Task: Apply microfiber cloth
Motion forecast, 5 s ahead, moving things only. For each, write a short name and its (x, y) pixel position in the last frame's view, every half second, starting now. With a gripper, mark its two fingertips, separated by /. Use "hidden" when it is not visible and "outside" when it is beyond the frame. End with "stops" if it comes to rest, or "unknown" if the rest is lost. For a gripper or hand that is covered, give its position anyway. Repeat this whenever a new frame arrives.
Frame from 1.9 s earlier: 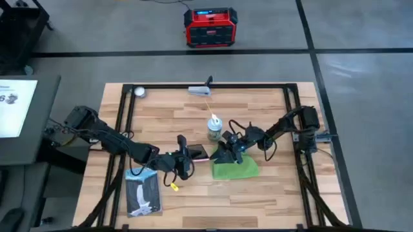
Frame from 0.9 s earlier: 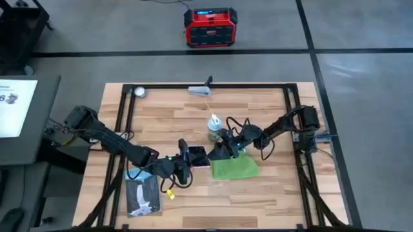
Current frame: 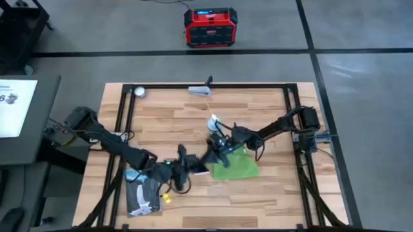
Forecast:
smartphone with pink case: (196, 164) (196, 160) (191, 149) (187, 152) (185, 155) (189, 156) stops
left gripper: (201, 162)/(199, 166) (199, 159)/(199, 162) (194, 148)/(193, 151) (191, 150)/(190, 154) (189, 153)/(188, 156) (193, 155)/(191, 158) (194, 158)/(193, 160) (196, 157)/(195, 161) (196, 154)/(196, 162) (195, 157)/(196, 161) (195, 158)/(196, 164)
right gripper: (197, 161)/(201, 164) (195, 157)/(199, 160) (209, 159)/(212, 162) (221, 158)/(223, 160) (231, 157)/(232, 159) (229, 158)/(230, 161) stops

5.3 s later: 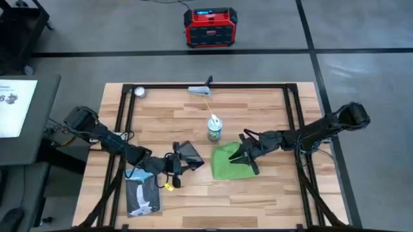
left gripper: (195, 159)/(196, 166) (190, 158)/(191, 164) (177, 148)/(179, 155) (177, 149)/(179, 155) (169, 147)/(172, 154) (167, 150)/(169, 154) (169, 152)/(172, 156) (172, 154)/(175, 158) (174, 156)/(178, 159) (176, 156)/(178, 159) (178, 154)/(180, 158)
right gripper: (228, 158)/(230, 162) (217, 158)/(219, 162) (218, 152)/(219, 156) (216, 149)/(218, 152) (209, 141)/(209, 153) (207, 139)/(207, 153) (206, 140)/(205, 155) (204, 141)/(204, 158) (201, 142)/(202, 160) (198, 142)/(199, 160) (196, 142)/(197, 160)

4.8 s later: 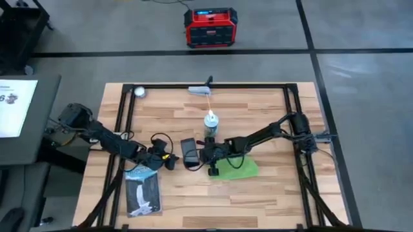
left gripper: (176, 156)/(179, 159) (180, 151)/(182, 155) (182, 151)/(184, 155) (183, 151)/(184, 155) (183, 151)/(184, 155) (183, 151)/(184, 155) (183, 150)/(184, 155) (183, 151)/(184, 155) (184, 153)/(184, 157) stops

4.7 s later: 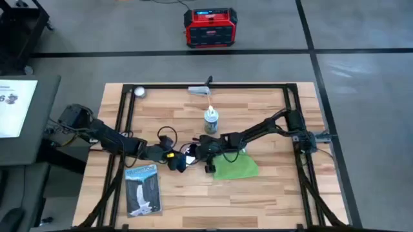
smartphone with pink case: (187, 159) (186, 158) (186, 157) (185, 157) (186, 155) (186, 154) (182, 143) (176, 130) (173, 119) (173, 114) (173, 110)
left gripper: (184, 155)/(183, 159) (183, 155)/(182, 159) (182, 155)/(182, 159) (182, 155)/(182, 159) (183, 156)/(182, 159) (183, 157)/(183, 159) (180, 146)/(180, 149) (174, 133)/(175, 135) (171, 123)/(173, 125) (171, 117)/(173, 119) (171, 114)/(173, 115)
right gripper: (192, 139)/(195, 159) (192, 138)/(194, 158) (192, 137)/(193, 158) (192, 135)/(193, 155) (191, 133)/(192, 151) (190, 131)/(191, 148) (194, 134)/(194, 149) (198, 134)/(198, 148) (209, 128)/(208, 139) (222, 119)/(222, 126) (227, 114)/(227, 118)

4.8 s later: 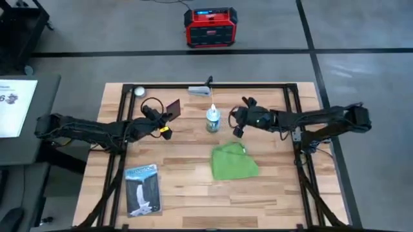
smartphone with pink case: (173, 110) (173, 110) (173, 110) (173, 109) (175, 106) (177, 102) (186, 99) (193, 96) stops
spray can with straw: (213, 120) (212, 123) (211, 125) (210, 131) (209, 139) stops
left gripper: (171, 114)/(173, 115) (171, 114)/(173, 115) (171, 114)/(173, 115) (171, 113)/(173, 114) (173, 109)/(175, 111) (175, 105)/(177, 107) (184, 102)/(186, 103) (191, 99)/(193, 101) stops
right gripper: (230, 114)/(230, 119) (222, 114)/(223, 118) (214, 113)/(215, 117) (207, 118)/(209, 121) (204, 123)/(206, 125) (214, 115)/(215, 117) (219, 114)/(220, 116) (215, 120)/(216, 122) (212, 122)/(213, 124) (210, 123)/(212, 126) (208, 126)/(210, 129)

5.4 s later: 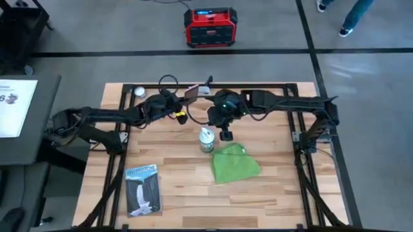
smartphone with pink case: (191, 95) (177, 103) (171, 107) stops
left gripper: (188, 99)/(190, 100) (176, 108)/(177, 109) (170, 111)/(172, 112) stops
right gripper: (208, 122)/(210, 125) (206, 125)/(208, 127) (203, 122)/(206, 124) (201, 122)/(204, 125) (200, 124)/(202, 127) stops

